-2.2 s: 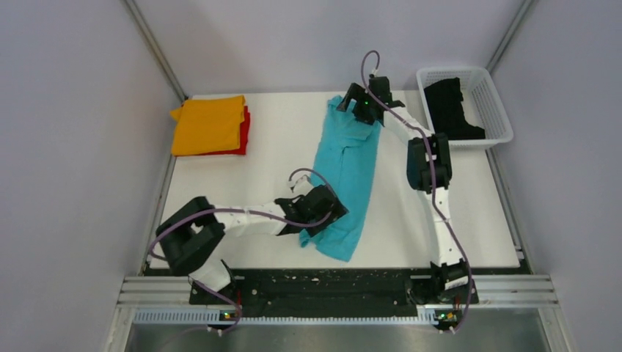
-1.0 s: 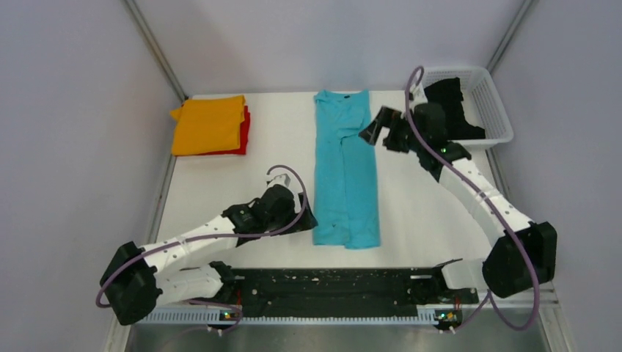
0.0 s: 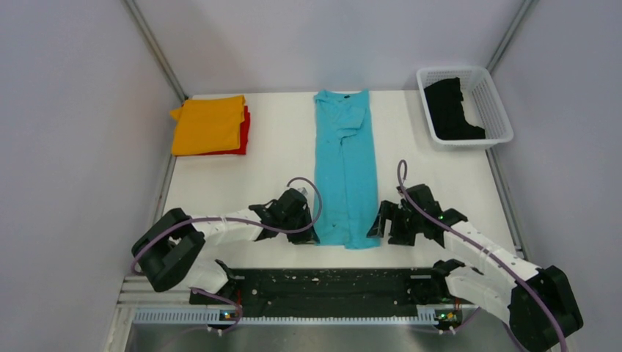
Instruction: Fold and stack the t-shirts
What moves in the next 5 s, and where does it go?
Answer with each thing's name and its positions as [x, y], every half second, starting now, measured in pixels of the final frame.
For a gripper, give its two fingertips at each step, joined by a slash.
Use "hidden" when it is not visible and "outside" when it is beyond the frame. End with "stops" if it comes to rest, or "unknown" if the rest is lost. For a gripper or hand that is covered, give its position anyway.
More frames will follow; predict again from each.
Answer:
turquoise t-shirt: [346, 170] [346, 170] [345, 178] [346, 168] [345, 153] stops
robot's left gripper: [316, 242]/[319, 241] [318, 242]/[318, 242] [316, 252]/[316, 252] [329, 223]/[329, 223] [320, 165]/[320, 165] [319, 159]/[319, 159] [320, 157]/[321, 157] [305, 153]/[327, 145] [298, 184]/[320, 175] [311, 195]/[321, 190] [318, 196]/[318, 196]
robot's right gripper: [368, 235]/[387, 241] [372, 242]/[377, 244] [376, 253]/[377, 253] [372, 222]/[372, 222] [370, 176]/[370, 176] [369, 161]/[369, 161] [371, 159]/[371, 159] [359, 142]/[381, 151] [368, 176]/[391, 184] [370, 187]/[393, 197] [370, 190]/[392, 200]

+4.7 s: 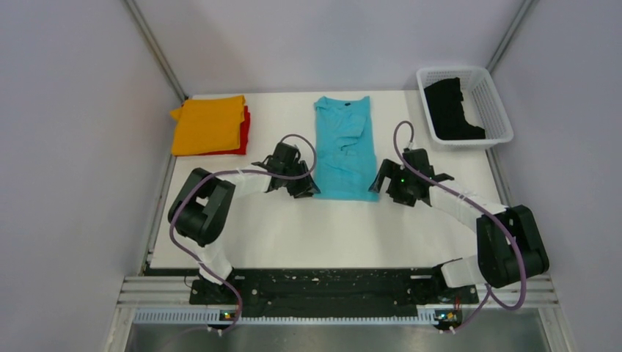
turquoise t-shirt: [345, 150] [344, 152] [344, 154] [343, 155] [341, 161] [340, 171] [340, 177] [340, 171] [338, 167] [336, 160] [336, 160]
robot's left gripper: [313, 194]/[319, 191] [317, 198]/[317, 198] [316, 201]/[316, 201] [315, 201]/[315, 201] [314, 204]/[314, 204] [310, 233]/[310, 233] [310, 208]/[310, 208] [308, 163]/[308, 163] [305, 148]/[305, 148] [299, 138]/[310, 132] [292, 140]/[313, 131]
robot's right gripper: [371, 189]/[393, 199] [368, 189]/[390, 199] [366, 198]/[380, 204] [368, 204]/[375, 207] [371, 208]/[371, 208] [376, 230]/[376, 230] [376, 194]/[377, 194] [374, 158]/[374, 158] [368, 147]/[368, 147] [362, 136]/[367, 138] [360, 126]/[380, 134]

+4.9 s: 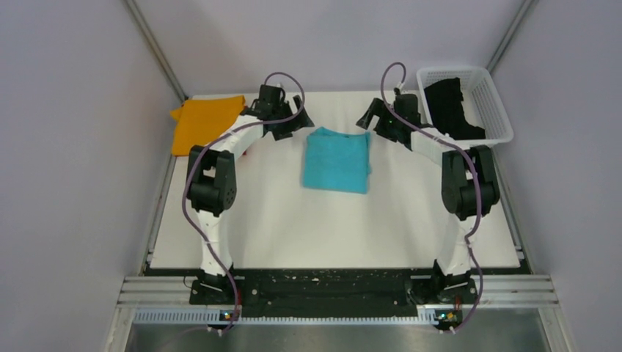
turquoise t-shirt: [336, 160] [336, 160] [341, 161] [326, 157] [265, 136] [242, 121] [237, 111] [228, 113] [220, 124] [218, 125] [214, 126]
robot's left gripper: [293, 135]/[313, 125] [296, 155]/[315, 149] [315, 156]/[321, 155] [303, 151]/[303, 151] [250, 122]/[250, 122] [230, 103]/[230, 103] [227, 86]/[228, 87] [210, 86]/[210, 86] [196, 108]/[196, 108] [174, 108]/[200, 106] [191, 115]/[217, 107]
robot's right gripper: [358, 123]/[377, 132] [369, 137]/[391, 144] [378, 145]/[401, 151] [385, 145]/[411, 151] [388, 145]/[414, 151] [390, 145]/[416, 150] [390, 145]/[417, 150] [390, 145]/[417, 150] [391, 146]/[418, 152] [393, 149]/[420, 155] [401, 145]/[428, 154]

